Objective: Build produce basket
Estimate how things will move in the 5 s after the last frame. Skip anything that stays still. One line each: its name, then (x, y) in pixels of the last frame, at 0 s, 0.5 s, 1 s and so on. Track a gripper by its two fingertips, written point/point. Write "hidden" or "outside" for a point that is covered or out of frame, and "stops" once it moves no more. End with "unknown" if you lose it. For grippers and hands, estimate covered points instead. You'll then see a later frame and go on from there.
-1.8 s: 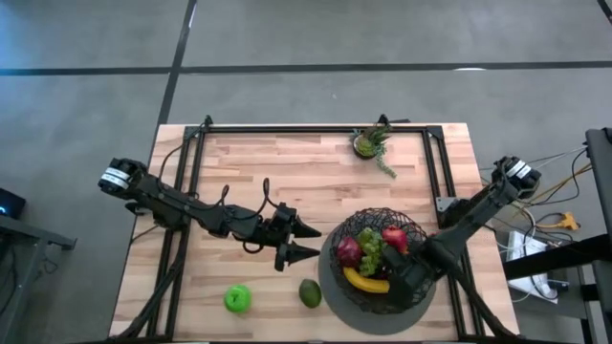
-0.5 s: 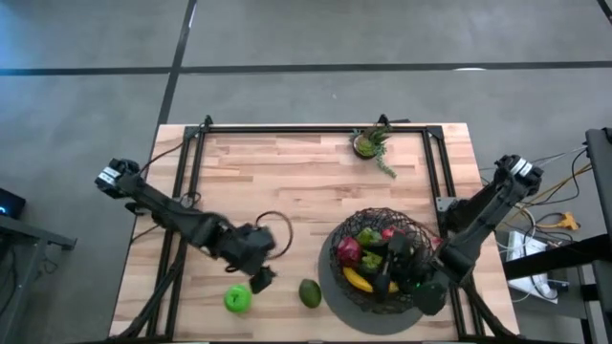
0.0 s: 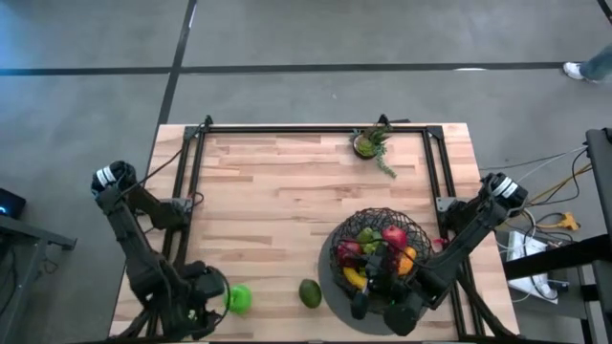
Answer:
green apple: (237, 299) (237, 299) (237, 299) (237, 300) (244, 302) (337, 279) (368, 284) (362, 285) (360, 284) stops
robot's left gripper: (218, 297)/(221, 319) (230, 295)/(229, 317) (235, 303)/(235, 311) (237, 304)/(237, 308) (245, 307)/(245, 307) (337, 269)/(337, 269) (376, 285)/(376, 285) (361, 277)/(361, 277) (365, 268)/(366, 279) (337, 244)/(338, 257) (275, 241)/(278, 252)
robot's right gripper: (334, 278)/(345, 258) (332, 273)/(343, 253) (332, 272)/(343, 253) (332, 273)/(343, 253) (353, 275)/(362, 251) (389, 280)/(395, 254) (422, 286)/(422, 258) (421, 288)/(422, 259) (420, 289)/(421, 260) (379, 290)/(387, 270) (319, 327)/(324, 302)

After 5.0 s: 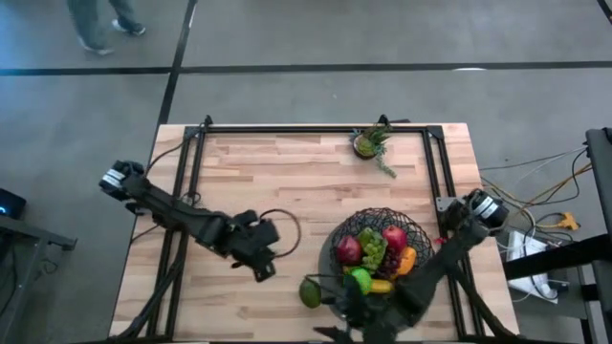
robot's left gripper: (275, 241)/(278, 252) (255, 272)/(257, 282) (264, 292)/(259, 302) (260, 300)/(254, 310) stops
robot's right gripper: (319, 327)/(324, 302) (292, 296)/(302, 277) (296, 296)/(310, 281) (299, 297)/(314, 283) (281, 291)/(296, 275) (278, 304)/(291, 285) (299, 305)/(308, 284) (308, 307)/(317, 287) (316, 303)/(324, 284) (308, 300)/(317, 285) (309, 296)/(319, 281)

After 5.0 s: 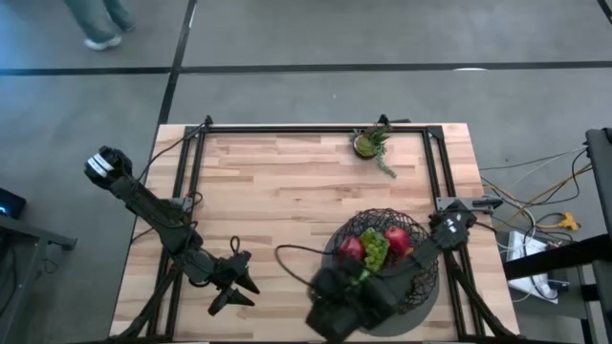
dark green avocado: (319, 292) hidden hidden hidden hidden hidden hidden hidden (386, 274) stops
robot's left gripper: (259, 296)/(255, 306) (259, 296)/(255, 306) (259, 297)/(254, 307) (259, 297)/(254, 307) (259, 296)/(255, 306) (275, 275)/(272, 285) (293, 228)/(294, 235) (295, 209)/(298, 214) stops
robot's right gripper: (309, 296)/(319, 281) (359, 300)/(374, 292) (378, 291)/(394, 287) (384, 273)/(400, 271) (383, 279)/(406, 273) (355, 265)/(372, 252) (346, 220)/(352, 198) (374, 191)/(375, 173) (388, 200)/(386, 185) (405, 196)/(404, 193) (396, 195)/(396, 195)

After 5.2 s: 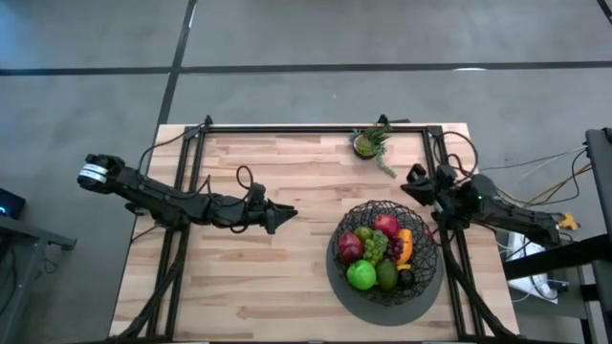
robot's left gripper: (295, 206)/(298, 210) (295, 207)/(298, 210) (295, 208)/(298, 211) (294, 211)/(296, 217) (260, 188)/(259, 194) (244, 194)/(242, 202) (244, 205)/(244, 205) (243, 204)/(243, 204) (245, 205)/(245, 205) stops
robot's right gripper: (394, 190)/(394, 190) (394, 194)/(394, 194) (385, 201)/(385, 201) stops

